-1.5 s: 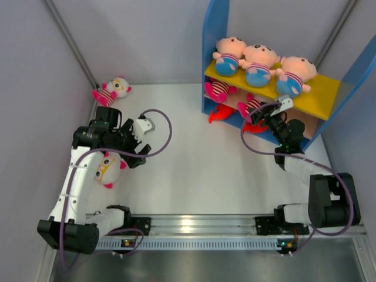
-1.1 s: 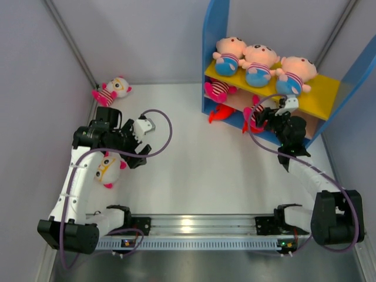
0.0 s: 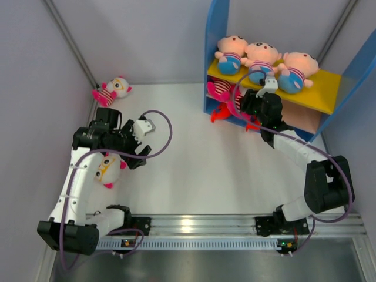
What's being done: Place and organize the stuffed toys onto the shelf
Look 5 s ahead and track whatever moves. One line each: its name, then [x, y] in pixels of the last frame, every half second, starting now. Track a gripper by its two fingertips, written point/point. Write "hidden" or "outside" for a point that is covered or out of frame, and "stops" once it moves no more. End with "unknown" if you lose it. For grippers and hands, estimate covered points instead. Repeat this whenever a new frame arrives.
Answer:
white and pink striped panda toy: [241, 100] [243, 100] [245, 100] [247, 101] [249, 101] [249, 99] [250, 93] [251, 92] [252, 94] stops
white and pink striped panda toy: [102, 168] [102, 168] [102, 168] [102, 168] [102, 168] [102, 168] [102, 168] [102, 168] [102, 168] [102, 169] [106, 154]
robot's left gripper: [135, 145]/[146, 163] [135, 146]/[145, 163] [135, 146]/[145, 164] [135, 147]/[145, 164] [134, 147]/[145, 164] [134, 147]/[145, 165] [133, 147]/[144, 165] [131, 148]/[143, 165] [93, 153]/[112, 159] [96, 163]/[113, 168] [110, 167]/[110, 167]
robot's right gripper: [241, 99]/[252, 99] [242, 98]/[256, 99] [245, 99]/[260, 99] [249, 98]/[263, 98] [239, 127]/[243, 127] [240, 115]/[244, 115] [242, 108]/[246, 108] [239, 108]/[246, 108] [229, 113]/[242, 109] [224, 122]/[236, 117] [220, 125]/[232, 119]

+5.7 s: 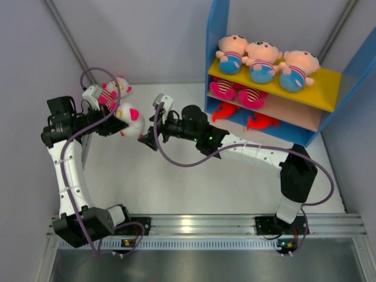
white and pink striped panda toy: [125, 119] [129, 119] [154, 119] [174, 126] [171, 133] [166, 137] [162, 130] [167, 124] [167, 120] [165, 118] [168, 117]
robot's left gripper: [127, 124]/[127, 124] [134, 126]/[134, 126] [124, 128]/[138, 133] [138, 124]/[148, 143] [154, 124]/[159, 146] [162, 138]/[162, 138] [159, 129]/[160, 129] [163, 123]/[165, 122] [164, 121]/[165, 120] [162, 118]/[164, 118] [161, 117]/[162, 116]
robot's right gripper: [138, 139]/[149, 120] [137, 133]/[138, 131] [164, 122]/[165, 120] [187, 140]/[187, 138] [178, 142]/[178, 139] [177, 145]/[176, 141] [193, 133]/[201, 111] [168, 163]/[173, 143] [169, 149]/[176, 134] [161, 150]/[169, 134] [168, 135]/[168, 134]

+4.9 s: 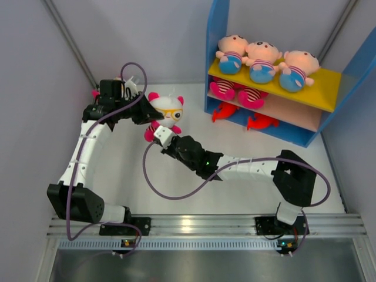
white and pink striped panda toy: [164, 116] [194, 122] [228, 130] [261, 128] [272, 119] [283, 110] [283, 105] stops
robot's left gripper: [162, 117]/[163, 117] [155, 119]/[168, 113] [143, 115]/[160, 114] [139, 113]/[156, 114] [139, 113]/[156, 114] [140, 113]/[157, 115] [141, 113]/[157, 115] [140, 114]/[156, 115] [133, 103]/[151, 108] [113, 90]/[130, 98] [91, 98]/[107, 105]
robot's right gripper: [165, 138]/[165, 137] [184, 133]/[185, 133] [224, 144]/[224, 143] [274, 135]/[275, 134] [299, 119]/[299, 118] [295, 117]/[296, 116] [290, 112]/[291, 112] [285, 114]/[288, 109] [284, 120]/[297, 103] [278, 123]/[292, 105] [280, 129]/[293, 110]

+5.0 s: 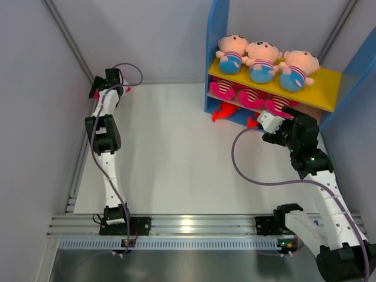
white and pink striped panda toy: [113, 91] [115, 89] [120, 96] [130, 109] [139, 122] [148, 135] [167, 139] [162, 146] [162, 149] [161, 145] [161, 135]
robot's left gripper: [91, 98]/[107, 105] [105, 99]/[112, 103] [114, 110]/[114, 111] [129, 119]/[129, 120] [141, 143]/[141, 143] [144, 153]/[144, 153] [133, 128]/[145, 148] [142, 122]/[150, 144] [151, 139]/[153, 146] [149, 137]/[150, 138] [150, 128]/[151, 128]
robot's right gripper: [280, 129]/[293, 110] [283, 132]/[297, 113] [281, 133]/[296, 114] [237, 132]/[248, 109] [171, 147]/[172, 121] [151, 130]/[151, 129] [171, 132]/[171, 131] [165, 139]/[164, 138] [159, 139]/[159, 138] [169, 145]/[163, 127] [177, 169]/[169, 155]

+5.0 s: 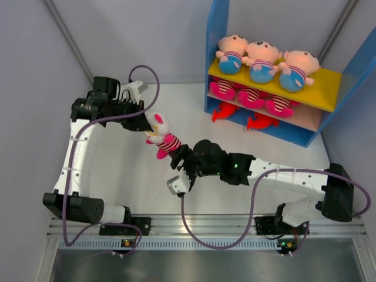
white and pink striped panda toy: [162, 134] [162, 133] [167, 129] [224, 134] [276, 137] [302, 123] [298, 124] [298, 119] [301, 116] [305, 113] [307, 112]
robot's left gripper: [150, 128]/[151, 128] [150, 128]/[150, 128] [145, 124]/[154, 127] [143, 122]/[159, 129] stops
robot's right gripper: [177, 167]/[169, 153] [172, 154]/[169, 149] [172, 145]/[172, 144] [214, 146]/[214, 145] [267, 146]/[267, 145] [285, 131]/[285, 130] [284, 129]/[284, 128] [289, 124]/[289, 124] [296, 118]/[297, 117] [305, 118]/[306, 115] [304, 120]/[311, 107]

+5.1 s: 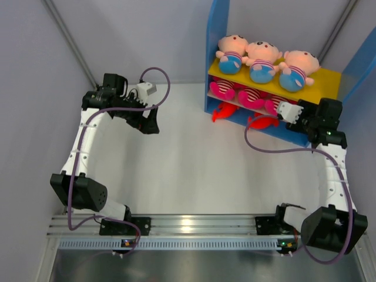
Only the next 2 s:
robot's left gripper: [145, 122]/[159, 131] [145, 122]/[159, 131] [145, 130]/[159, 138] [133, 148]/[149, 157] [117, 150]/[136, 156]
robot's right gripper: [304, 121]/[311, 107] [295, 129]/[307, 108] [256, 143]/[269, 122] [235, 160]/[251, 146] [237, 152]/[255, 140]

